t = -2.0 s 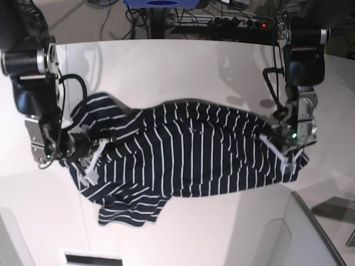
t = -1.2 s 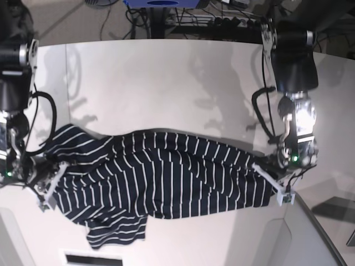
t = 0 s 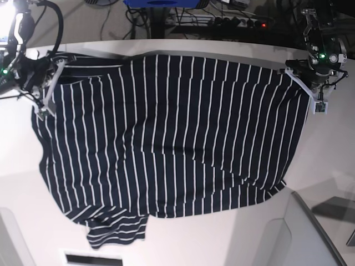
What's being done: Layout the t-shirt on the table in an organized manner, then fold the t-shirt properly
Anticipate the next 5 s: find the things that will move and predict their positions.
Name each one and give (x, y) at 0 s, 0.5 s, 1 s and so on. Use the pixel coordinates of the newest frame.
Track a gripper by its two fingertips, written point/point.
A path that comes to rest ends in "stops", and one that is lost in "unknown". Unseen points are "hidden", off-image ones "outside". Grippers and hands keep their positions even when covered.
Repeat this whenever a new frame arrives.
navy striped t-shirt: (164, 137) (165, 132) (169, 127) (168, 128) (167, 128) (166, 130) (165, 132) (164, 146) (163, 160) (160, 170) (154, 172)
robot's left gripper: (306, 85)/(305, 85) (305, 63)/(304, 62) (309, 49)/(308, 49) (306, 50)/(305, 50) (305, 53)/(304, 53) (303, 49)/(302, 49) (302, 65)/(301, 65) (289, 89)/(288, 89) (284, 126)/(283, 126) (258, 157)/(257, 157) (258, 153)/(257, 153)
robot's right gripper: (62, 79)/(62, 79) (65, 60)/(64, 61) (67, 65)/(66, 65) (66, 64)/(66, 64) (67, 70)/(66, 70) (68, 54)/(67, 54) (62, 77)/(61, 77) (67, 87)/(67, 87) (74, 126)/(73, 125) (73, 155)/(72, 155) (59, 152)/(59, 152)

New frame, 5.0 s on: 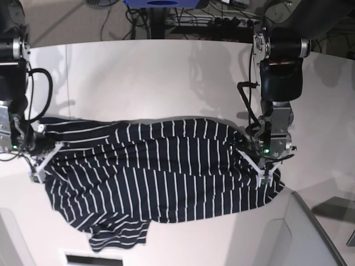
navy striped t-shirt: (154, 172) (151, 171) (155, 172) (155, 172) (154, 171) (154, 170) (153, 170) (150, 166) (147, 163) stops
robot's left gripper: (258, 153)/(257, 153) (267, 141)/(266, 141) (264, 137)/(263, 137) (267, 129)/(266, 129) (274, 125)/(273, 125) (274, 121)/(273, 121) stops
robot's right gripper: (59, 152)/(59, 152) (44, 148)/(43, 148) (66, 180)/(66, 181) (80, 185)/(56, 189) (61, 155)/(41, 150) (54, 151)/(54, 151) (47, 129)/(46, 129) (45, 112)/(45, 112) (24, 112)/(23, 111) (36, 107)/(36, 107) (51, 105)/(50, 105)

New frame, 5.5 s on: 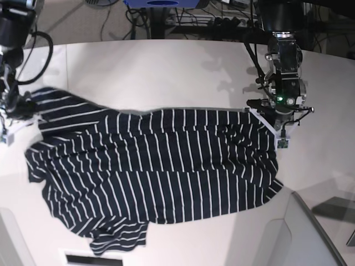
navy striped t-shirt: (149, 165) (148, 165) (148, 165) (148, 164) (148, 163) (144, 144) (146, 141) (148, 139) stops
robot's left gripper: (274, 121)/(273, 121) (274, 119)/(273, 119) (274, 117)/(273, 117) (274, 117)/(273, 117) (277, 115)/(276, 115) (277, 86)/(276, 86) (277, 74)/(276, 74) (276, 67)/(267, 69) (300, 47)/(287, 54) (320, 69)/(295, 80) (292, 68)/(264, 75)
robot's right gripper: (35, 124)/(35, 124) (44, 105)/(22, 94) (48, 103)/(31, 91) (51, 107)/(41, 99) (51, 94)/(51, 94) (31, 69)/(31, 69) (41, 76)/(41, 76) stops

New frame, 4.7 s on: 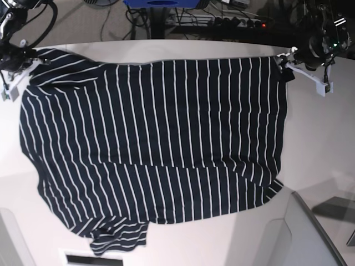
navy striped t-shirt: (149, 139) (148, 138) (148, 137) (149, 135) (153, 126) (158, 115) (160, 126) (160, 137) (160, 142) stops
robot's left gripper: (305, 68)/(278, 77) (290, 68)/(266, 75) (265, 69)/(258, 70) (271, 75)/(270, 75) (278, 50)/(277, 50) (291, 43)/(290, 43) (293, 60)/(292, 60) (284, 80)/(283, 80) (281, 93)/(280, 93) (284, 101)/(283, 101) (283, 105)/(282, 105)
robot's right gripper: (42, 76)/(41, 76) (41, 77)/(40, 77) (41, 75)/(41, 75) (25, 73)/(24, 73) (25, 53)/(25, 53) (26, 52)/(26, 52) (34, 74)/(33, 74) (43, 119)/(42, 119) (43, 136)/(43, 136) (59, 161)/(59, 161) (72, 175)/(71, 175)

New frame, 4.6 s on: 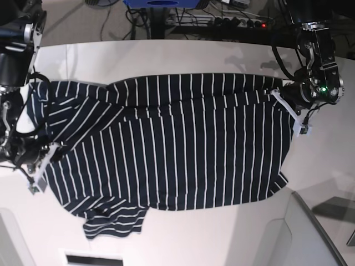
robot's left gripper: (281, 100)/(280, 100) (282, 106)/(281, 106) (279, 102)/(278, 102) (279, 105)/(278, 105) (279, 112)/(278, 112) (296, 117)/(282, 118) (332, 90)/(307, 103) (320, 64)/(298, 77) (299, 51)/(273, 57) (295, 74)/(270, 82) (300, 86)/(280, 99)
robot's right gripper: (61, 159)/(61, 159) (75, 177)/(74, 177) (86, 178)/(86, 178) (92, 181)/(92, 181) (92, 180)/(92, 181) (96, 182)/(83, 186) (52, 131)/(29, 125) (54, 98)/(40, 85) (51, 114)/(41, 100) (51, 105)/(51, 104) (46, 104)/(46, 104)

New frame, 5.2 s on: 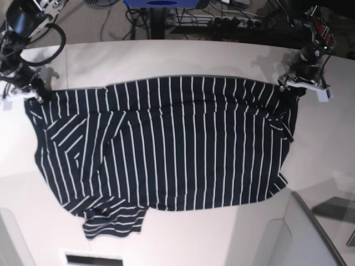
navy striped t-shirt: (161, 145) (161, 145) (161, 152) (168, 145) (170, 136) (171, 136) (172, 129) (174, 122) (173, 118) (166, 114) (166, 114)
robot's left gripper: (292, 91)/(280, 99) (282, 93)/(282, 94) (300, 108)/(299, 109) (309, 87)/(308, 87) (311, 87)/(311, 87) (309, 82)/(309, 82) (306, 68)/(306, 68) (300, 58)/(300, 58) (301, 59)/(301, 59) (299, 61)/(299, 62) (312, 56)/(300, 64)
robot's right gripper: (46, 104)/(46, 104) (47, 103)/(46, 103) (30, 125)/(29, 125) (23, 124)/(23, 124) (33, 139)/(32, 139) (34, 118)/(34, 118) (37, 102)/(36, 101) (39, 98)/(39, 98) (40, 84)/(39, 83) (38, 71)/(38, 70) (38, 75)/(28, 67)

